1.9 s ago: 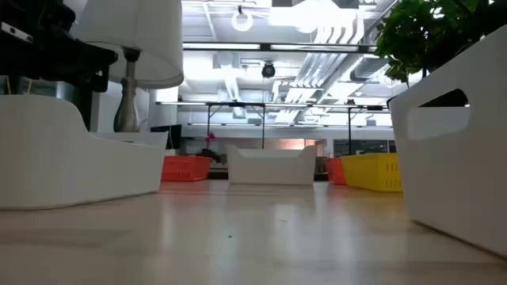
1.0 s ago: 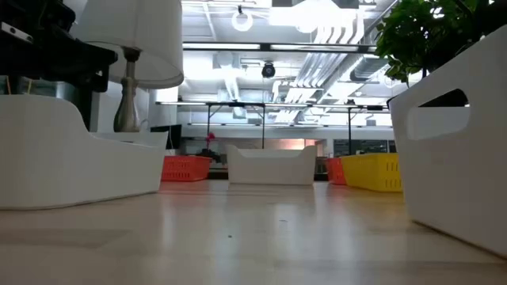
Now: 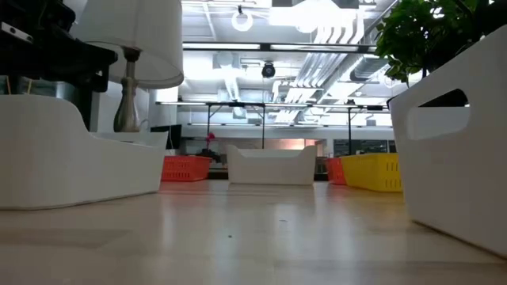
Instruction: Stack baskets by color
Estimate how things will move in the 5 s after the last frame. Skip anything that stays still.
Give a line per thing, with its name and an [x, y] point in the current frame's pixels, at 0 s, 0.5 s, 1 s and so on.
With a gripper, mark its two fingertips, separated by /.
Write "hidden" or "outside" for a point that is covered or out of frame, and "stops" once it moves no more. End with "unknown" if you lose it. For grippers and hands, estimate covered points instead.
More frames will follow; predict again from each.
robot's right gripper: [386, 104]/[386, 104] [386, 104]/[386, 104] [386, 104]/[386, 104] [386, 104]/[386, 104] [386, 104]/[386, 104] [380, 81]/[380, 81] [390, 24]/[390, 24] [372, 83]/[373, 92] [395, 143]/[408, 140] [400, 166]/[414, 160] [402, 170]/[405, 168]

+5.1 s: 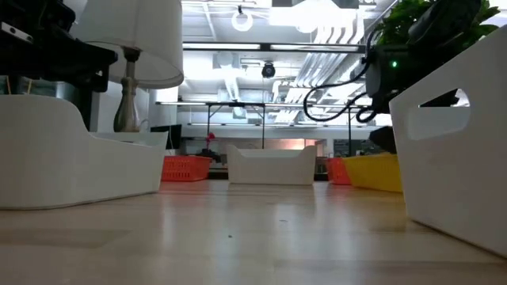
yellow plastic basket: [389, 172] [387, 70] hidden hidden hidden hidden hidden hidden hidden hidden hidden
white plastic bin with handles: [458, 146] [458, 146] [458, 146] [458, 146] [455, 145] [450, 144] [444, 143] [438, 142] [433, 141] stops
robot's right gripper: [403, 165]/[404, 164] [378, 66]/[378, 66] outside outside outside outside outside outside outside outside [432, 50]/[435, 53]

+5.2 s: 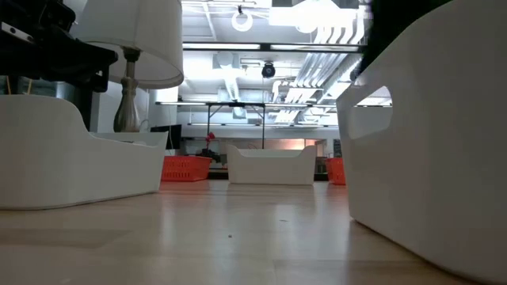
robot's right gripper: [357, 82]/[361, 82] [274, 106]/[279, 112] [290, 32]/[291, 46] [289, 36]/[290, 49] [290, 29]/[292, 43] [291, 44]/[296, 57] outside/[293, 8] [288, 15]/[287, 29] [287, 28]/[284, 45] [298, 32]/[293, 47] outside/[298, 8]

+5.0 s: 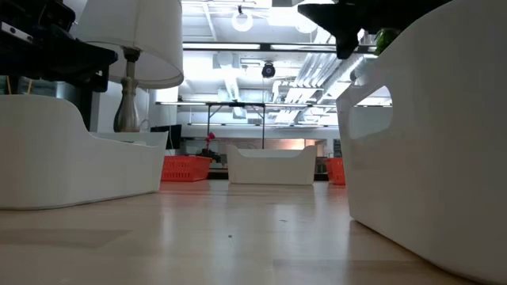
yellow plastic basket: hidden hidden hidden hidden hidden hidden hidden hidden hidden [16, 8] [91, 31]
robot's left gripper: [115, 57]/[115, 57] [115, 57]/[115, 57] [118, 53]/[118, 53] outside [142, 15]/[136, 6] outside outside outside outside outside [163, 18]/[163, 18]
robot's right gripper: outside/[298, 8] outside/[297, 12] [303, 1]/[297, 20] [303, 9]/[298, 27] [303, 10]/[298, 28] [304, 13]/[298, 30] [303, 16]/[298, 32] [302, 30]/[299, 44] [303, 32]/[299, 46] [302, 30]/[299, 45] [277, 25]/[281, 39]

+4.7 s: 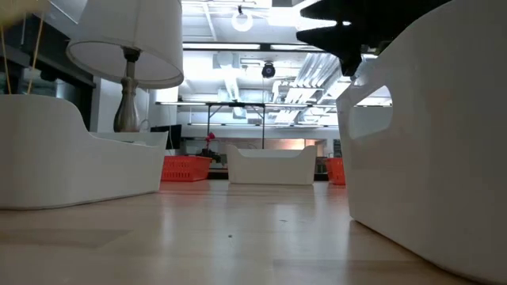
yellow plastic basket: [16, 8] [140, 47] [243, 78] [258, 77] [280, 72] [331, 47] [383, 23] [414, 8] hidden hidden hidden
robot's left gripper: outside [205, 23]/[205, 23] [227, 67]/[227, 67] [242, 66]/[242, 66] [247, 62]/[248, 63] [264, 10]/[271, 17] outside outside outside outside outside
robot's right gripper: [299, 14]/[296, 34] [271, 39]/[279, 46] [292, 16]/[303, 19] [292, 53]/[303, 51] [297, 59]/[298, 59] [314, 42]/[315, 42] [353, 63]/[353, 63] outside outside outside outside

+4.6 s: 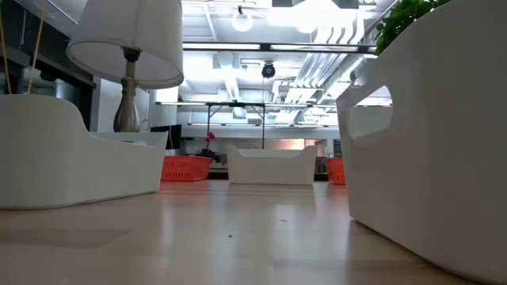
robot's left gripper: outside outside outside outside outside outside outside outside [172, 1]/outside outside outside
robot's right gripper: outside outside outside outside outside outside outside outside [475, 109]/[475, 109] [358, 56]/[358, 56] [304, 68]/[304, 68]

